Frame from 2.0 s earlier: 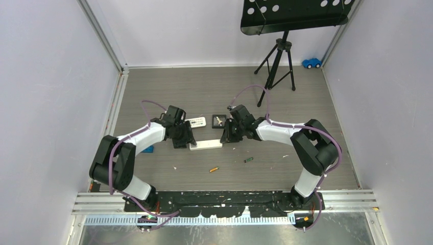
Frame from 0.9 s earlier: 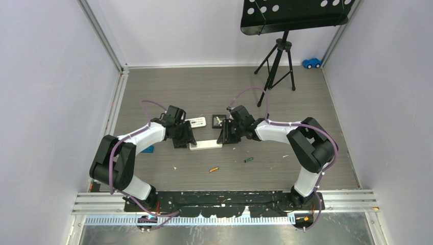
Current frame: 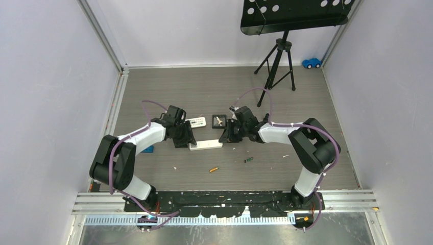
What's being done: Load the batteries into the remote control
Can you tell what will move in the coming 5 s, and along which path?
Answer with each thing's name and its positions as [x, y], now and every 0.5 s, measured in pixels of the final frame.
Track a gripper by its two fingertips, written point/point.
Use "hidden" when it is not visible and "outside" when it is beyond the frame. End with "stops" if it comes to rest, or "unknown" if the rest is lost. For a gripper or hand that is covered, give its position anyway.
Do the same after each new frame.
robot's left gripper: [188, 146]/[195, 143] [189, 146]/[196, 143] [191, 146]/[195, 144] [191, 147]/[195, 144] [190, 144]/[195, 141] [178, 133]/[194, 126] [169, 127]/[186, 120] [155, 129]/[173, 119] [148, 132]/[165, 120] [149, 132]/[166, 121] [152, 133]/[169, 122]
robot's right gripper: [220, 142]/[222, 142] [220, 142]/[222, 142] [218, 142]/[221, 143] [217, 142]/[221, 142] [215, 144]/[223, 145] [222, 137]/[237, 139] [214, 142]/[226, 141] [199, 126]/[209, 115] [196, 128]/[202, 116] [191, 125]/[198, 112] [190, 124]/[195, 116]

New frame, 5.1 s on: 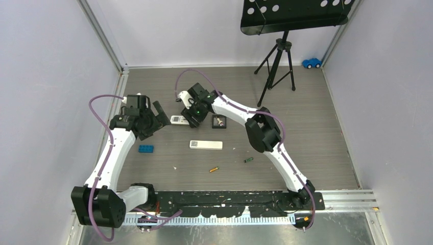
long white remote control: [206, 145] [206, 145] [206, 145] [206, 145] [206, 145] [206, 140] [206, 131] [206, 127] stops
white remote with beige back: [184, 120] [185, 124] [183, 120] [200, 106] [219, 102] [229, 108] [232, 116] [225, 121] [214, 117] [208, 112] [201, 112]
white battery cover: [214, 145] [214, 145] [214, 145] [214, 145] [214, 145] [214, 140] [214, 132] [214, 128] stops
robot's left gripper: [153, 133]/[169, 122] [152, 133]/[169, 122] [154, 134]/[171, 123] [185, 140]/[193, 136] [204, 150]/[207, 148] [209, 141]/[212, 140] [206, 135]/[208, 134] [190, 123]/[203, 117] [198, 105]/[205, 98] [204, 103]/[205, 94] [204, 105]/[205, 101]
robot's right gripper: [192, 127]/[197, 119] [191, 130]/[198, 117] [188, 125]/[193, 117] [204, 118]/[213, 112] [219, 113]/[230, 109] [233, 117]/[244, 114] [238, 124]/[249, 121] [224, 136]/[232, 134] [212, 124]/[217, 125] [205, 119]/[207, 122] [198, 120]/[201, 123]

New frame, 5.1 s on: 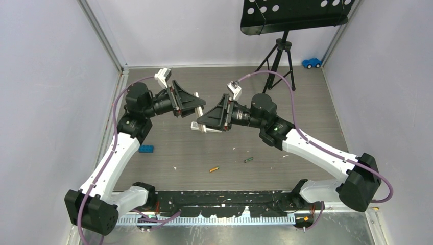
white remote with beige back: [200, 112] [200, 121] [198, 126] [204, 119] [205, 129] [208, 131] [209, 131] [210, 131] [212, 145] [215, 146] [215, 146]
beige battery cover: hidden [202, 130] [201, 133] [209, 127] [212, 136] [216, 138] [217, 138] [217, 137] [219, 149] [222, 150] [222, 150]
robot's left gripper: [204, 107]/[206, 102] [193, 121]/[199, 114] [192, 123]/[198, 116] [190, 119]/[199, 111] [198, 120]/[200, 118] [199, 123]/[199, 123] [200, 127]/[200, 127] [201, 125]/[202, 124] [206, 141]/[209, 139] [210, 143]/[213, 141] [210, 143]/[212, 142]
robot's right gripper: [198, 120]/[202, 124] [193, 125]/[206, 119] [192, 130]/[200, 127] [199, 125]/[203, 124] [205, 134]/[206, 133] [207, 134]/[208, 133] [207, 136]/[208, 135] [213, 125]/[221, 125] [226, 133]/[232, 137] [221, 139]/[228, 145] [220, 141]/[229, 148]

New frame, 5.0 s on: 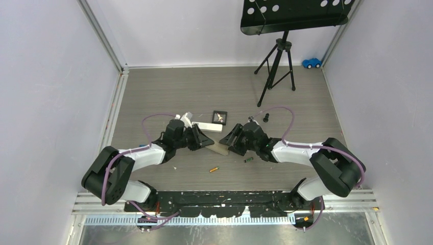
robot's right gripper: [220, 142]/[229, 148] [222, 143]/[228, 148] [222, 143]/[227, 147] [220, 140]/[226, 145] [220, 135]/[224, 141] [216, 131]/[218, 136] [213, 135]/[216, 139] [223, 139]/[229, 144] [221, 149]/[227, 153] [220, 148]/[226, 152] [221, 149]/[224, 151]

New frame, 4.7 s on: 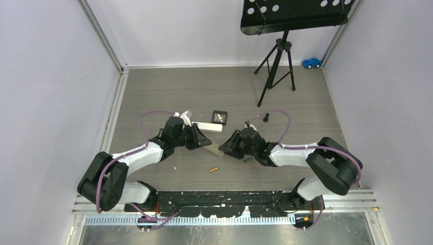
white remote with beige back: [211, 148] [211, 147] [211, 147] [211, 147] [211, 147] [211, 147] [210, 145] [208, 143] [205, 142] [202, 141] [202, 139]
beige battery cover: [218, 152] [218, 151] [218, 151] [218, 151] [218, 151] [218, 150] [216, 148] [214, 145] [213, 141] [223, 147] [233, 152]
robot's left gripper: [208, 143]/[211, 142] [208, 143]/[210, 142] [208, 143]/[210, 142] [208, 143]/[211, 142] [208, 143]/[210, 142] [207, 143]/[210, 142] [207, 142]/[210, 141] [205, 140]/[208, 139] [201, 139]/[204, 138] [192, 136]/[196, 136] [201, 132]/[204, 133]
robot's right gripper: [219, 148]/[225, 152] [222, 149]/[223, 150] [221, 147]/[224, 149] [221, 146]/[225, 148] [221, 147]/[223, 148] [220, 146]/[224, 148] [219, 145]/[222, 147] [217, 143]/[219, 144] [217, 141]/[219, 142] [230, 142]/[234, 144] [223, 138]/[232, 137]

